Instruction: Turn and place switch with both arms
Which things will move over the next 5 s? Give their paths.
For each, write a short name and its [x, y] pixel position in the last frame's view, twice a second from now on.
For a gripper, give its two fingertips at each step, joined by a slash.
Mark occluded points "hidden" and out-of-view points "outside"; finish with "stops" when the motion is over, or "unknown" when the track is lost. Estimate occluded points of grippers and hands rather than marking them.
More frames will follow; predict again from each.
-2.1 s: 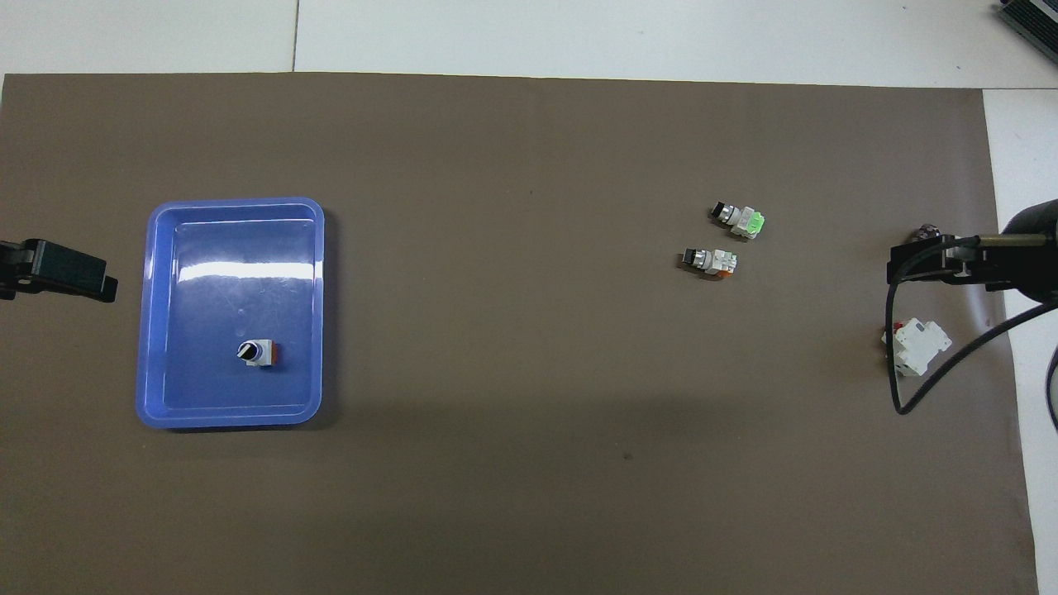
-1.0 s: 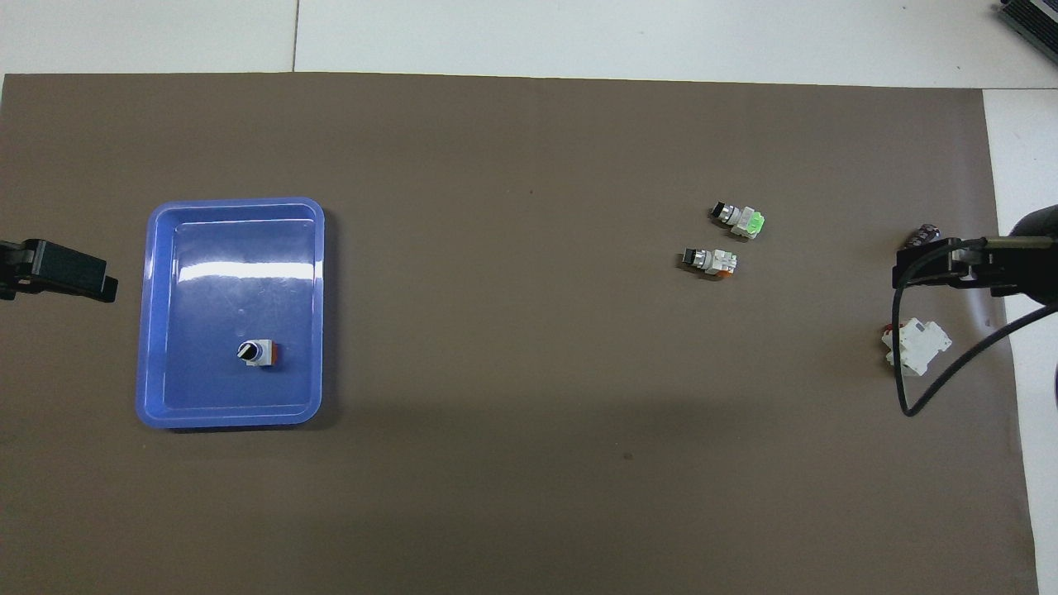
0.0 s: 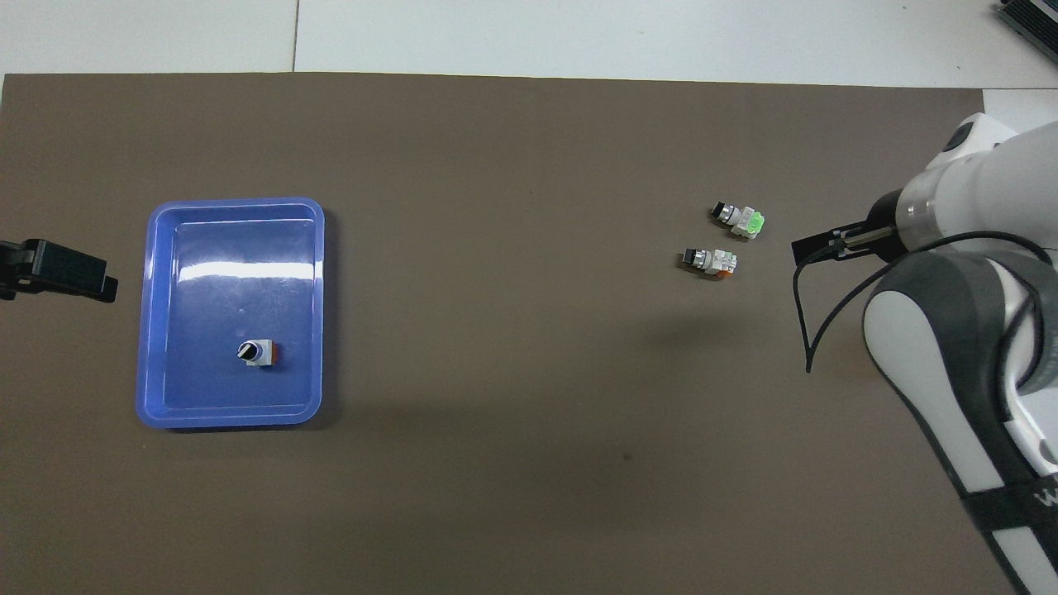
white switch with black knob: [711, 261] [711, 261] [711, 261] [711, 261] [711, 261] [708, 265] [704, 270] [665, 271] [553, 281] [484, 300] [436, 335]
robot's right gripper: [872, 239]/[801, 254] [821, 237]/[758, 261] [815, 250]/[757, 279] [803, 255]/[753, 291] [762, 254]/[727, 302] [740, 245]/[714, 296] [714, 258]/[699, 291] [674, 255]/[670, 276] [552, 271]/[550, 297] [483, 285]/[477, 320] [438, 316]/[433, 353]

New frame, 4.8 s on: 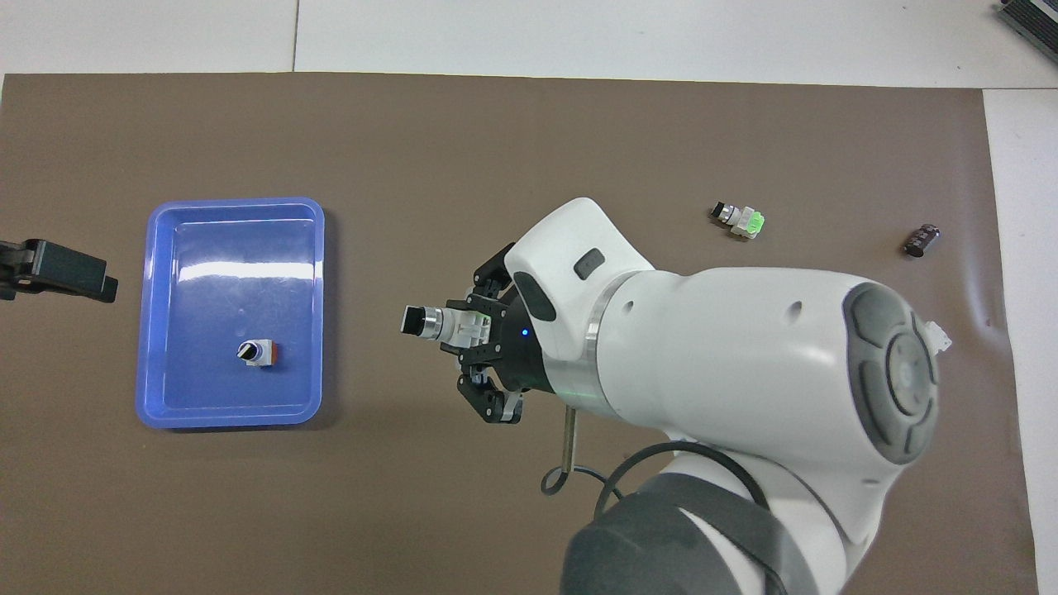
white switch with black knob: [451, 326] [412, 348] [368, 356] [345, 360] [333, 371] [328, 376] [329, 375] [331, 372] [332, 370] [329, 369] [348, 346]
robot's left gripper: [103, 290]/[8, 288] [103, 290]/[8, 288] [113, 293]/[18, 289] [193, 295]/[131, 294] [260, 338]/[226, 327] [284, 368]/[265, 358] [292, 391]/[279, 384] [289, 364]/[280, 360] [295, 358]/[291, 357] [289, 355]/[285, 359] [304, 334]/[302, 344]
robot's right gripper: [453, 308]/[448, 344] [415, 330]/[410, 367] [370, 340]/[363, 377] [350, 342]/[343, 379] [343, 349]/[336, 386] [336, 357]/[329, 394] [337, 355]/[330, 393] [339, 354]/[331, 391] [340, 352]/[333, 389] [335, 350]/[329, 388] [348, 328]/[340, 366]

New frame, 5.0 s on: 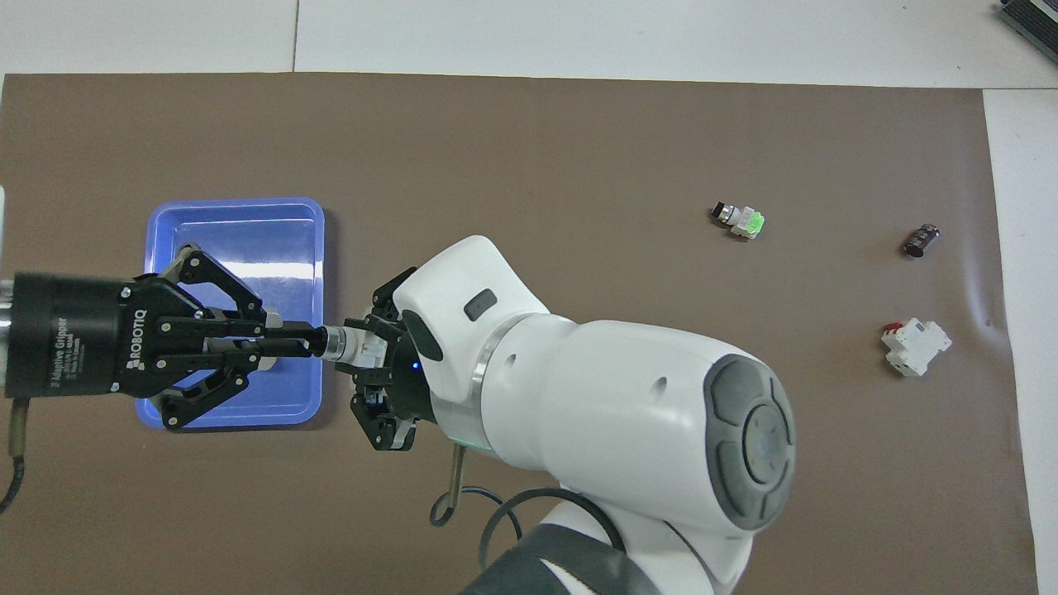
white switch with black knob: [349, 345] [360, 324] [360, 324] [359, 312] [347, 297] [308, 301] [237, 304] [215, 303] [207, 327] [225, 347] [225, 338]
robot's left gripper: [305, 333]/[303, 343] [318, 313]/[318, 324] [317, 313]/[318, 325] [318, 303]/[319, 315] [302, 289]/[303, 300] [270, 295]/[268, 304] [202, 297]/[198, 303] [184, 294]/[178, 297] [187, 319]/[181, 320] [203, 339]/[197, 340] [206, 300]/[164, 302]
robot's right gripper: [349, 327]/[341, 365] [362, 306]/[353, 343] [361, 307]/[352, 343] [363, 297]/[343, 375] [405, 275]/[378, 374] [534, 194]/[494, 282] [655, 152]/[600, 220] [715, 173]/[637, 201] [822, 209]/[738, 220] [994, 269]/[899, 262] [1037, 294]/[943, 279]

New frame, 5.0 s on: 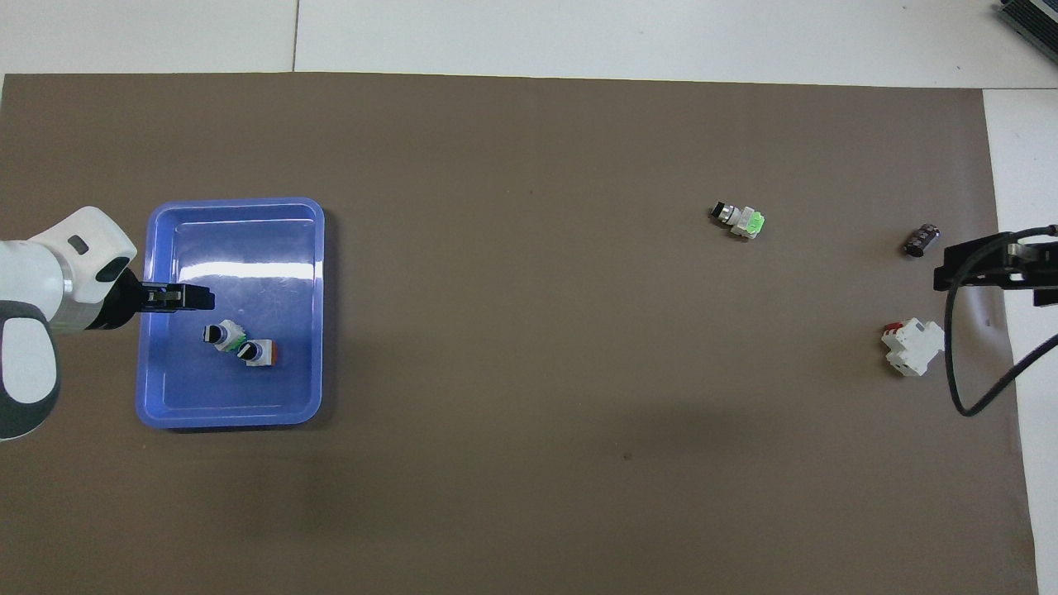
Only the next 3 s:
robot's left gripper: [206, 299]/[163, 300] [179, 276]/[104, 269] [139, 260]/[46, 241] [144, 252]/[52, 231] [131, 267]/[35, 243] [105, 278]/[6, 258] [113, 289]/[13, 276]
robot's right gripper: [1036, 294]/[942, 280] [1031, 290]/[937, 276] [1025, 292]/[932, 275] [1024, 292]/[931, 275] [1024, 290]/[930, 277] stops

